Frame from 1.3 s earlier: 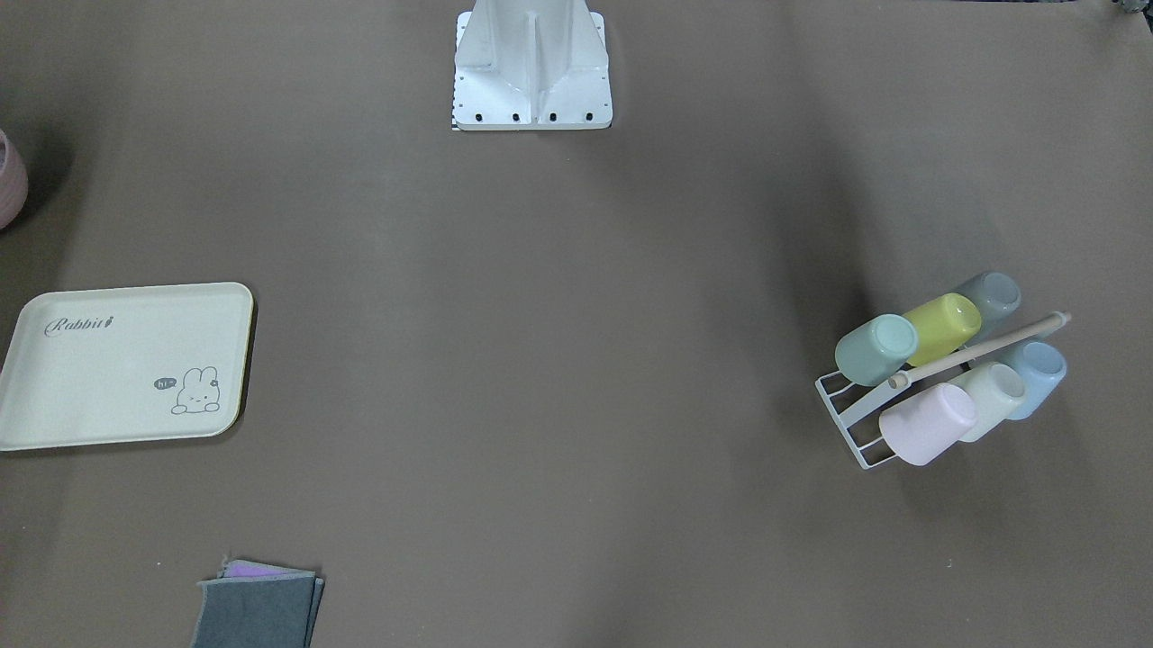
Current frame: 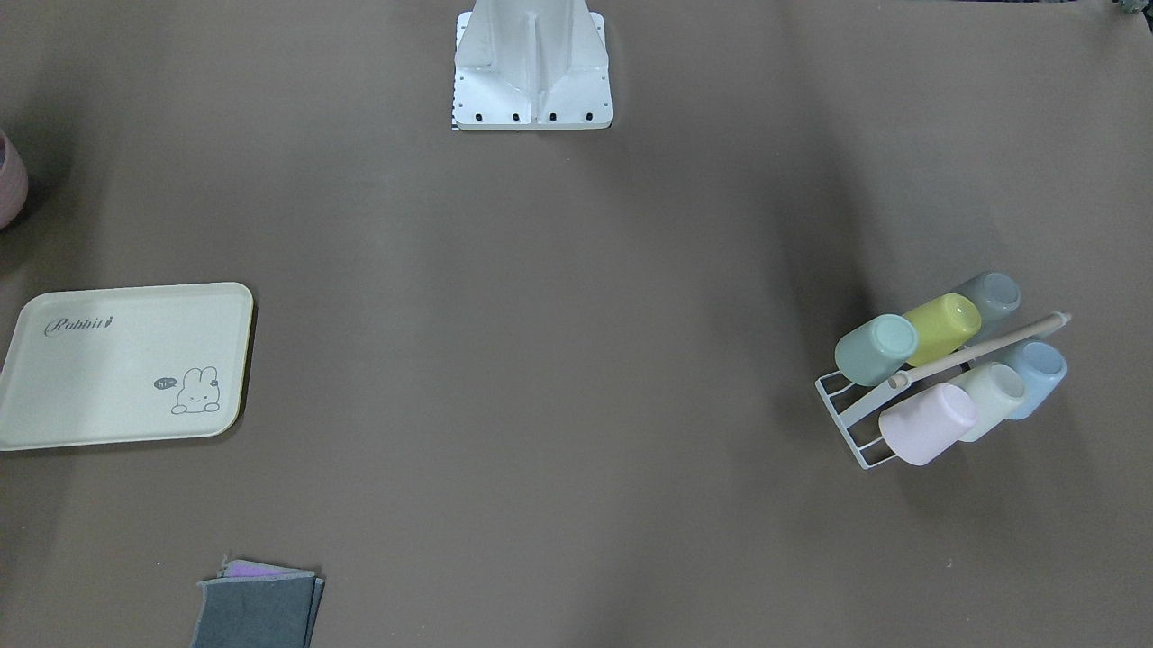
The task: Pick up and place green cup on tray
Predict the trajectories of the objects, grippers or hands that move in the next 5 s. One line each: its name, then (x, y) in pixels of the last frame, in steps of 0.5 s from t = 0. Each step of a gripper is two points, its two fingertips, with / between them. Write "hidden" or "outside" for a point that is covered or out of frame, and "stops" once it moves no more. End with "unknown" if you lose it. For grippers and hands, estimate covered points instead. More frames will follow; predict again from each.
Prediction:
robot's left gripper: outside outside outside outside/(1123, 228) (1014, 189)/(933, 187) (900, 173)/(821, 156) (865, 208)/(817, 186) (860, 252)/(858, 223) (839, 287)/(863, 254) (843, 308)/(874, 274) (837, 322)/(875, 287)
robot's right gripper: outside outside outside (7, 333)/outside (25, 348)/outside (24, 355)/outside (23, 359)/outside (20, 359)/outside (23, 360)/(6, 361) (19, 361)/(15, 361) (23, 351)/(19, 351)

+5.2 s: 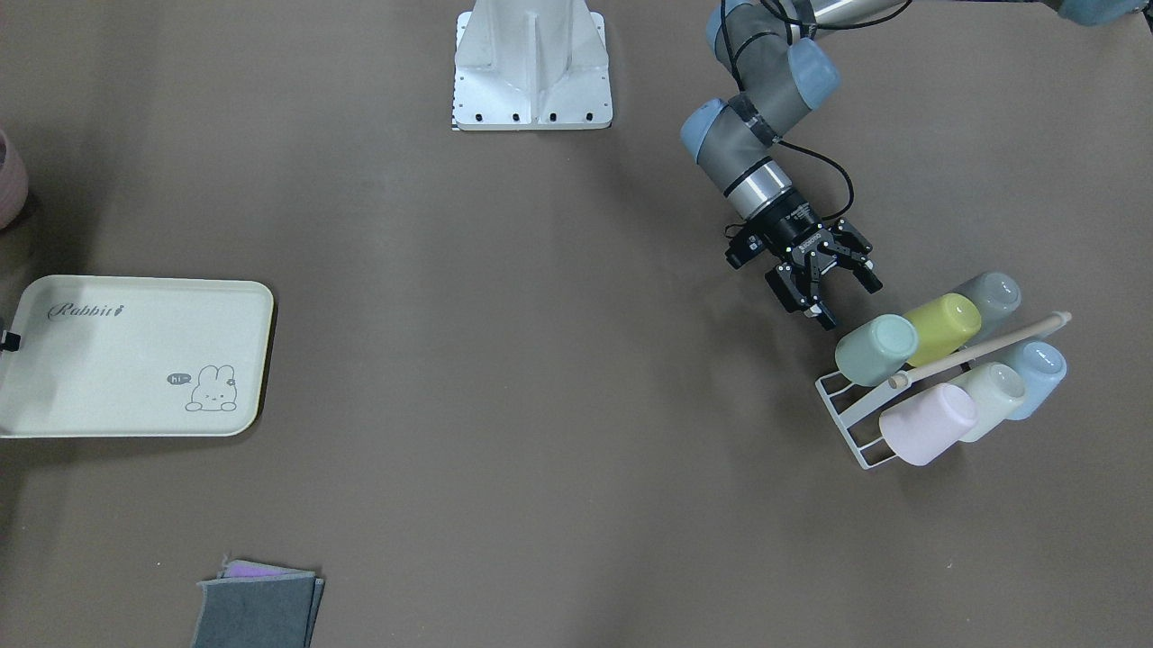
green cup: (876, 349) (876, 349) (876, 349) (876, 349) (878, 349) (879, 349) (879, 349) (879, 348) (883, 346) (892, 343) (901, 331)
white rabbit tray: (133, 356) (194, 345) (254, 334) (314, 323) (401, 303) (486, 281) (552, 255) (571, 268) (582, 276) stops
robot's left gripper: (835, 325)/(875, 291) (827, 335)/(873, 301) (836, 348)/(882, 314) (852, 358)/(896, 323) (860, 363)/(904, 327) (860, 366)/(908, 329) (858, 369)/(907, 332) (854, 375)/(902, 339) (867, 378)/(910, 345) (884, 377)/(919, 350) (903, 363)/(939, 336)
robot's right gripper: (19, 343)/(15, 344) (0, 322)/outside (53, 308)/(50, 309) (199, 304)/(196, 305) (316, 289)/(313, 289) (406, 251)/(403, 251) (453, 239)/(451, 240) (482, 251)/(480, 251) (488, 258)/(461, 262) (440, 281)/(381, 294) (291, 306)/(228, 334)

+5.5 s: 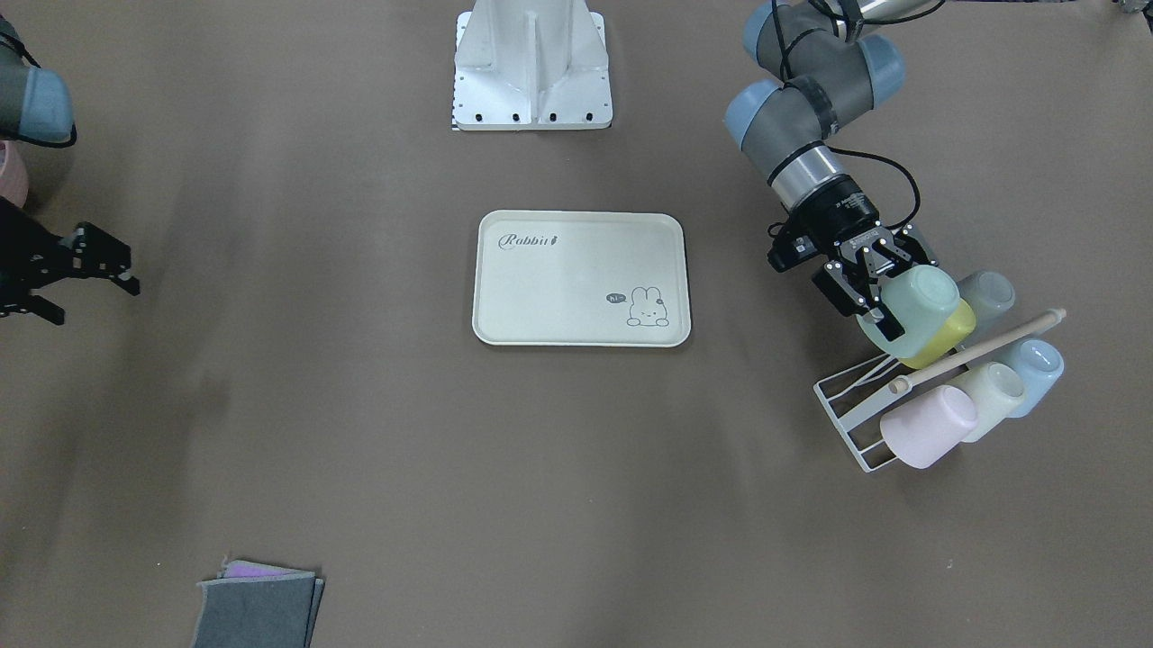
green cup: (910, 310) (905, 282) (818, 273) (721, 266) (623, 259) (579, 256) (565, 262) (560, 269) stops
robot's left gripper: (902, 336)/(940, 313) (888, 293)/(919, 288) (821, 278)/(825, 290) (722, 296)/(694, 293) (626, 292)/(592, 269) (582, 285)/(548, 253) (571, 288)/(541, 256) (567, 298)/(538, 267) stops
robot's right gripper: (142, 289)/(73, 317) outside outside outside outside outside stops

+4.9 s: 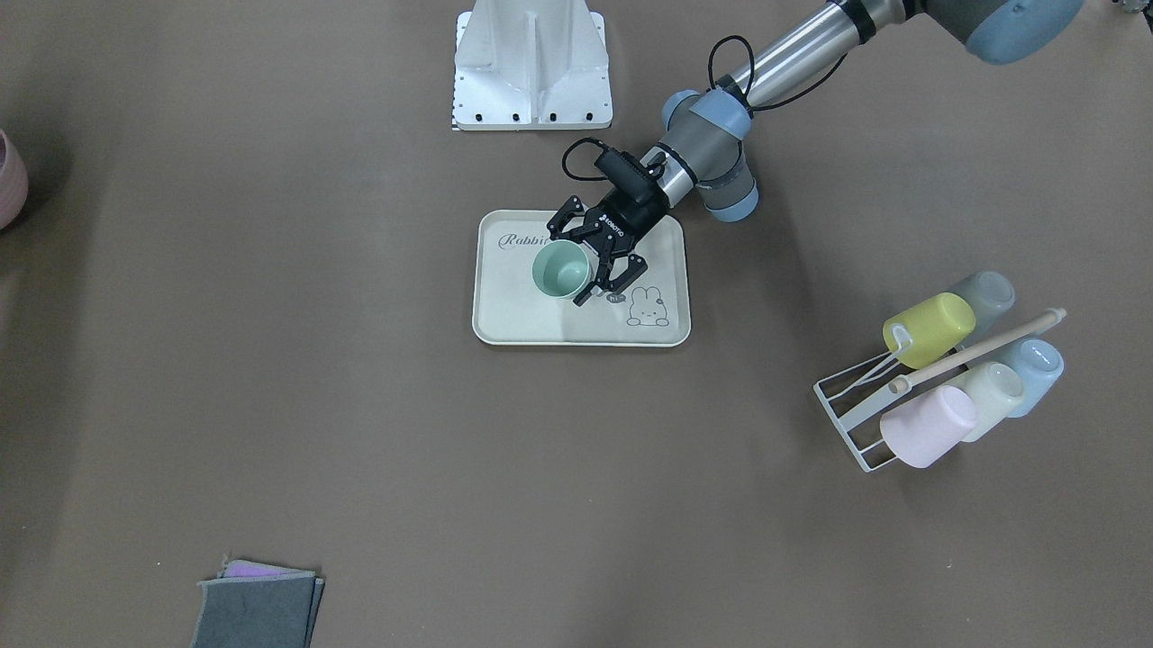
robot's left gripper: (570, 302)/(539, 270) (580, 303)/(538, 262) (584, 287)/(540, 244) (586, 266)/(537, 221) (638, 316)/(569, 279) (960, 423)/(852, 400) outside outside outside outside outside

